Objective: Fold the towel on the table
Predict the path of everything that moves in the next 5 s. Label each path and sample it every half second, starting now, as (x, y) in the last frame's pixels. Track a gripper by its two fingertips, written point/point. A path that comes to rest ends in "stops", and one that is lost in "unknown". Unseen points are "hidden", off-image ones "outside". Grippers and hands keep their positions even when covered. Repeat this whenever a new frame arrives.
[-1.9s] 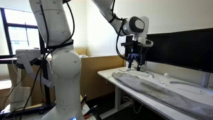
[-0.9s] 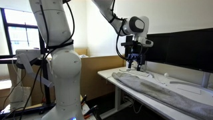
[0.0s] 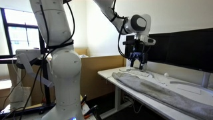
gripper: (140, 70)/(132, 68) (159, 65)/(149, 63) (184, 63)/(170, 61) (212, 61)/(192, 58) (211, 61)/(191, 59) outside/(196, 73) outside/(197, 86) outside/(205, 94) outside outside/(212, 104) outside

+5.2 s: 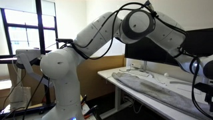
gripper: outside outside/(209, 116) outside outside outside outside/(210, 119) (203, 106)/(201, 105) (199, 102)/(198, 101) (193, 97)/(192, 96) (178, 82)/(177, 81) (161, 77)/(160, 77)

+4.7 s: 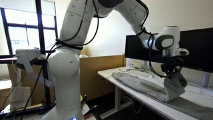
gripper: (170, 79)/(169, 78) (154, 77)/(153, 76) (145, 76)/(145, 75) (145, 75)/(143, 74) (170, 83)/(163, 78) (183, 85)/(173, 77) (178, 82)/(168, 75) (165, 73)/(156, 69) (155, 75)/(147, 72) (149, 78)/(142, 76) (151, 80)/(144, 78)

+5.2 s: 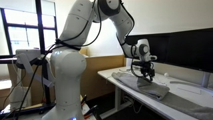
gripper: (151, 81)/(145, 79) (149, 82)/(147, 81) (148, 80)/(147, 80) (142, 73)/(141, 73) (140, 69)/(139, 69) (140, 69)/(139, 69) (140, 69)/(139, 69) (141, 70)/(137, 69) (138, 76)/(133, 74) (139, 79)/(133, 78) (138, 82)/(132, 80)

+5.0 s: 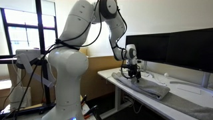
gripper: (138, 82)/(132, 80) (137, 83)/(134, 82) (136, 82)/(136, 82) (135, 75)/(135, 75) (133, 69)/(132, 69) (135, 71)/(132, 71) (138, 75)/(132, 76) (140, 78)/(133, 78) (140, 80)/(133, 80) (141, 81)/(135, 81) (142, 82)/(137, 82)

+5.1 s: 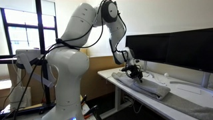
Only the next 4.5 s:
grey towel: (162, 94) (162, 94) (161, 93) (160, 92) (159, 91) (157, 91) stops
gripper: (142, 82)/(137, 83) (140, 83)/(140, 83) (141, 82)/(140, 82) (139, 74)/(138, 74) (133, 70)/(133, 70) (126, 68)/(125, 68) (120, 68)/(119, 69) (117, 69)/(116, 69) (118, 69)/(115, 69) (121, 66)/(116, 66)

